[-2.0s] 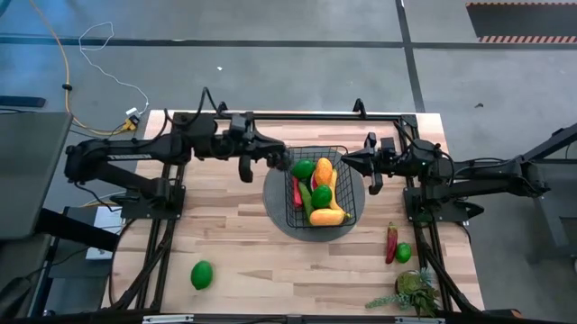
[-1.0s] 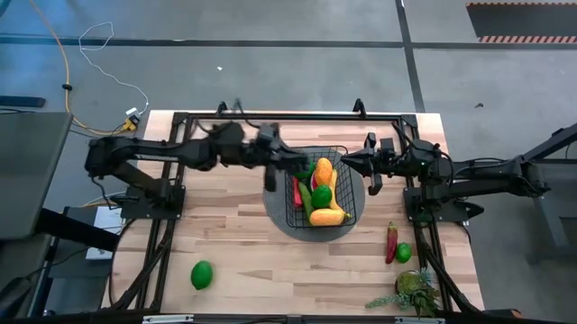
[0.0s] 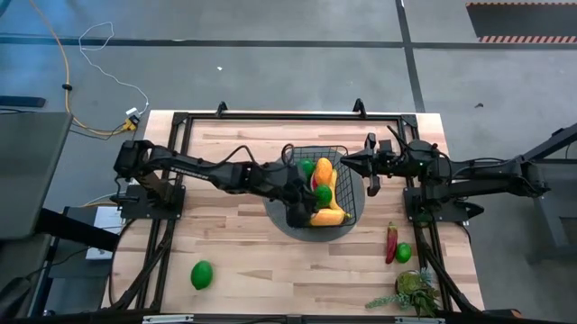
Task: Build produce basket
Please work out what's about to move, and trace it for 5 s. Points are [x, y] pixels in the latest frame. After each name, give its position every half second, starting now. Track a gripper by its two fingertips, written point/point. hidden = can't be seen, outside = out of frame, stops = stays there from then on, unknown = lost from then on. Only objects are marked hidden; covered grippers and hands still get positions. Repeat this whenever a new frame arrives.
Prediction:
robot's left gripper: [320, 199]/[320, 199] [316, 207]/[316, 207] [316, 205]/[316, 205] [311, 197]/[312, 197] [312, 192]/[313, 193] [312, 184]/[316, 189] [321, 163]/[325, 171] [299, 126]/[303, 136] [254, 138]/[255, 147] [244, 150]/[244, 160] [244, 150]/[244, 160]

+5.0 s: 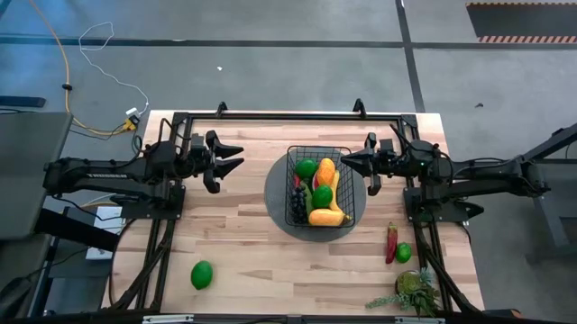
robot's left gripper: [244, 150]/[244, 160] [244, 153]/[245, 161] [246, 162]/[246, 162] stops
robot's right gripper: [341, 159]/[341, 159] [341, 157]/[341, 157] [340, 158]/[340, 158] [339, 160]/[341, 149] [348, 158]/[355, 149] [374, 202]/[389, 198] [387, 232]/[404, 231] [385, 232]/[402, 233] [387, 230]/[402, 231] [392, 229]/[400, 229] [391, 230]/[397, 230]

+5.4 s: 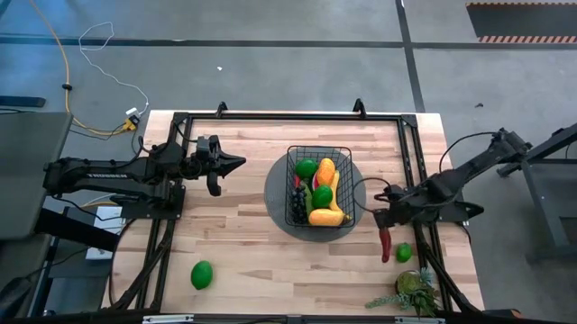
red chili pepper: [385, 241] [368, 213] [351, 185] [338, 163] [338, 166] [335, 177] [336, 186] [336, 189] [338, 189] stops
robot's right gripper: [379, 224]/[384, 223] [359, 200]/[359, 197] [339, 162]/[340, 156] [338, 151]/[338, 145] [338, 151]/[338, 145] [326, 160]/[328, 156] [333, 175]/[338, 174] [332, 177]/[337, 176] [331, 176]/[338, 173] [327, 168]/[337, 165] [329, 159]/[333, 148]

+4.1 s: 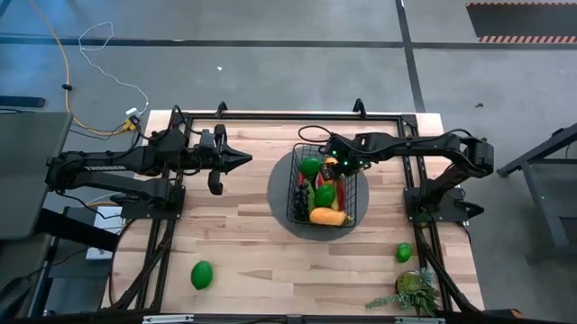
robot's right gripper: [330, 176]/[339, 173] [324, 162]/[333, 158] [328, 159]/[331, 147] [315, 171]/[318, 158] [326, 169]/[327, 153] [326, 172]/[326, 159] [326, 170]/[326, 158] [330, 170]/[330, 161] [378, 232]/[384, 229] [399, 236]/[410, 234] [398, 249]/[414, 247]

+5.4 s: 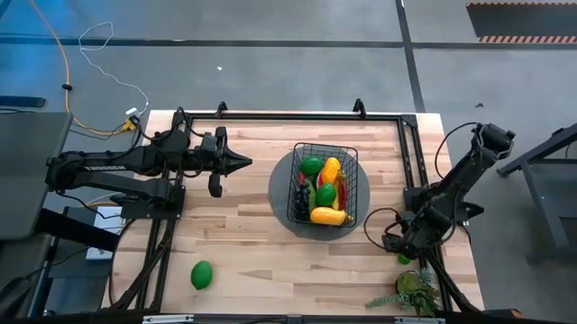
small green lime: [404, 255] hidden hidden hidden [334, 185] [333, 154] [331, 162] [331, 162] [331, 161] [317, 165] [311, 177]
robot's right gripper: [396, 251]/[413, 249] [393, 257]/[410, 254] [397, 259]/[412, 256] [391, 262]/[398, 258] [333, 213]/[335, 207] [325, 151]/[327, 141] [323, 168]/[324, 159] [323, 168]/[324, 159] [323, 167]/[324, 158] [311, 170]/[316, 162] [306, 184]/[311, 175]

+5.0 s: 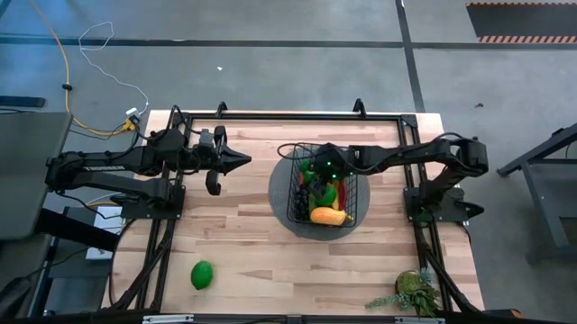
robot's left gripper: [251, 159]/[251, 159] [251, 160]/[251, 160] [252, 160]/[252, 160] [252, 159]/[252, 159] [252, 159]/[252, 159] [252, 159]/[252, 159] [252, 154]/[252, 155] [251, 144]/[253, 157] [250, 141]/[253, 158] [230, 188]/[236, 201] [186, 252]/[201, 261]
robot's right gripper: [306, 184]/[311, 175] [308, 179]/[316, 167] [321, 187]/[325, 176] [318, 167]/[321, 148] [318, 166]/[321, 150] [319, 160]/[319, 159] [319, 161]/[319, 161] [319, 163]/[319, 163] stops

